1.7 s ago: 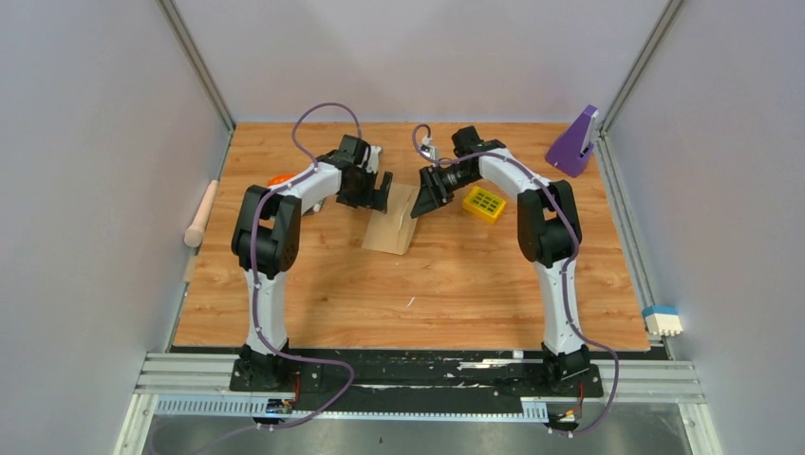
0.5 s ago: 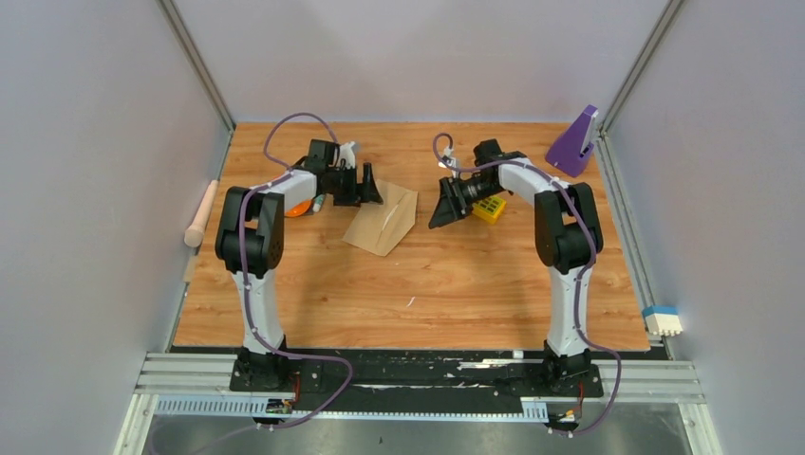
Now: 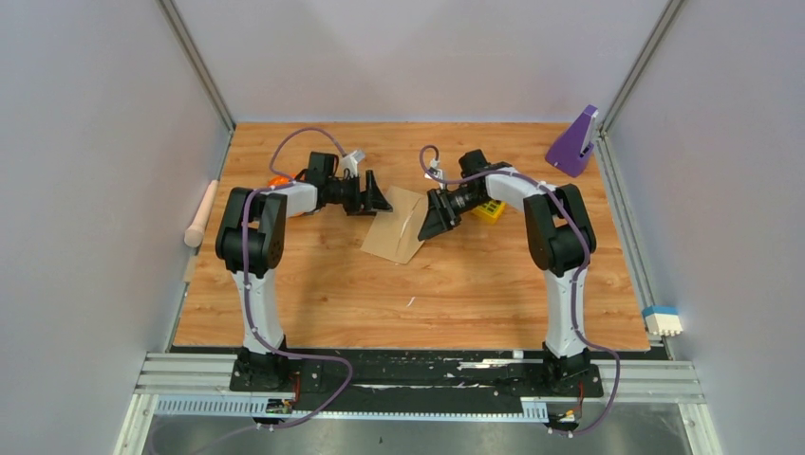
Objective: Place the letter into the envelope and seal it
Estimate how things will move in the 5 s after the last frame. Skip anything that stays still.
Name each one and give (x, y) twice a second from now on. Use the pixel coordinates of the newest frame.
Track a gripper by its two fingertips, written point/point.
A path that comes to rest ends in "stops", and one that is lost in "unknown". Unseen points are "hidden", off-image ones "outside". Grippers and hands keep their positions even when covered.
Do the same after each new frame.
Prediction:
robot's left gripper: (377, 214)/(393, 210) (380, 217)/(394, 213) (382, 220)/(395, 215) (383, 220)/(395, 215) (383, 220)/(395, 215) (383, 220)/(395, 215) (383, 220)/(395, 215) (383, 220)/(395, 215) (383, 220)/(395, 215) (386, 210)/(390, 202) (392, 220)/(392, 220)
robot's right gripper: (419, 238)/(426, 236) (423, 228)/(431, 226) (440, 229)/(450, 228) (430, 225)/(439, 225) (419, 222)/(426, 222) (408, 222)/(415, 221) (402, 224)/(409, 224) (398, 228)/(404, 229) (394, 233)/(399, 236) stops

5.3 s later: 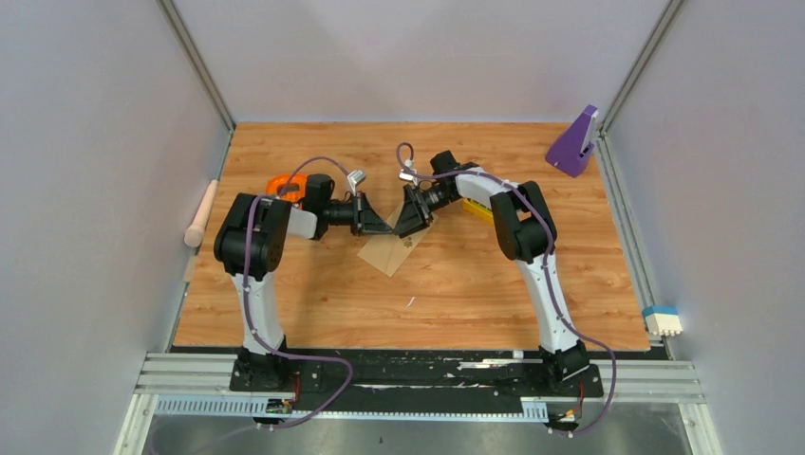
robot's left gripper: (394, 231)/(394, 231) (396, 251)/(396, 251) stops

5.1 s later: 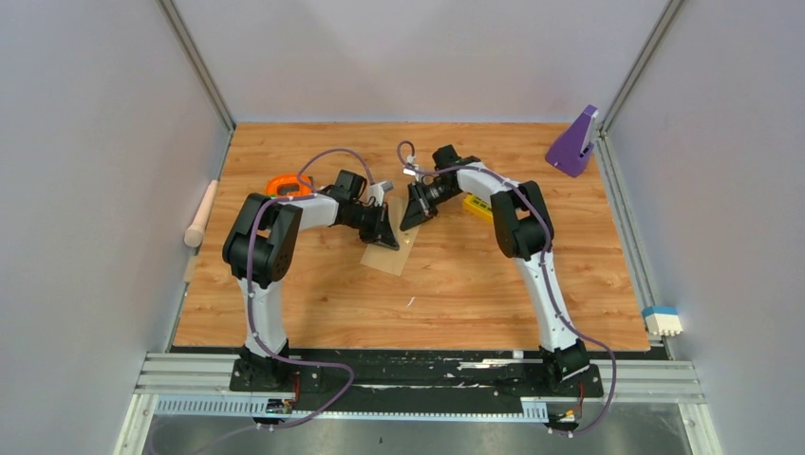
robot's left gripper: (398, 248)/(398, 248) (398, 248)/(398, 248) (400, 245)/(400, 245) (407, 236)/(408, 235) (408, 208)/(428, 205) (394, 190)/(414, 192) (414, 219)/(414, 219) (404, 219)/(404, 219) stops
robot's right gripper: (402, 229)/(402, 229) (396, 238)/(396, 238) (429, 188)/(429, 188) (463, 186)/(464, 186) (489, 239)/(500, 230) (500, 273)/(502, 267) (465, 225)/(465, 224) (447, 222)/(448, 221) (425, 197)/(425, 197) (401, 226)/(402, 226) (405, 234)/(406, 234)

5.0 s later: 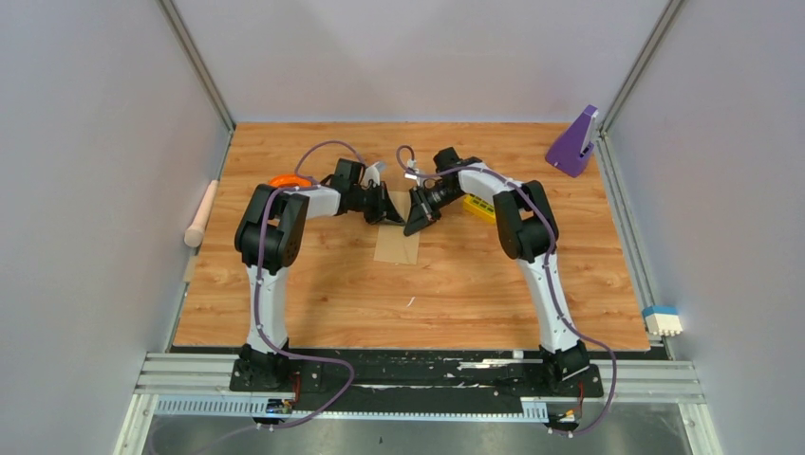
robot's right gripper: (406, 234)/(406, 234) (403, 233)/(403, 233) (401, 237)/(402, 237) (403, 237)/(404, 237) (415, 217)/(416, 217) (401, 220)/(402, 220) stops

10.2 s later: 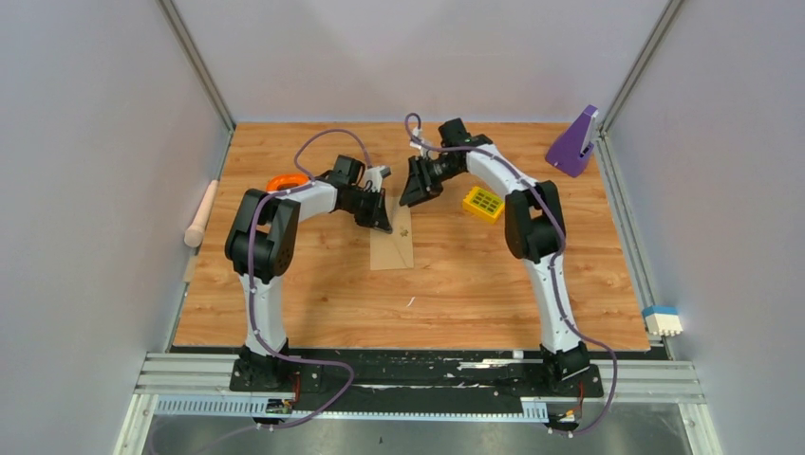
robot's left gripper: (392, 231)/(392, 231) (392, 203)/(395, 204) (358, 174)/(380, 186) (336, 202)/(358, 220) (336, 218)/(355, 238) (328, 234)/(344, 256) (319, 232)/(336, 253) (315, 232)/(333, 252) (300, 232)/(320, 250) (301, 224)/(322, 244) (301, 221)/(322, 240)
robot's right gripper: (402, 204)/(408, 205) (435, 211)/(450, 196) (486, 288)/(497, 258) (513, 330)/(518, 300) (533, 333)/(520, 294) (531, 337)/(503, 307) (526, 344)/(498, 317) (521, 352)/(492, 330) (519, 350)/(490, 330) (516, 350)/(488, 331) (498, 312)/(468, 292)

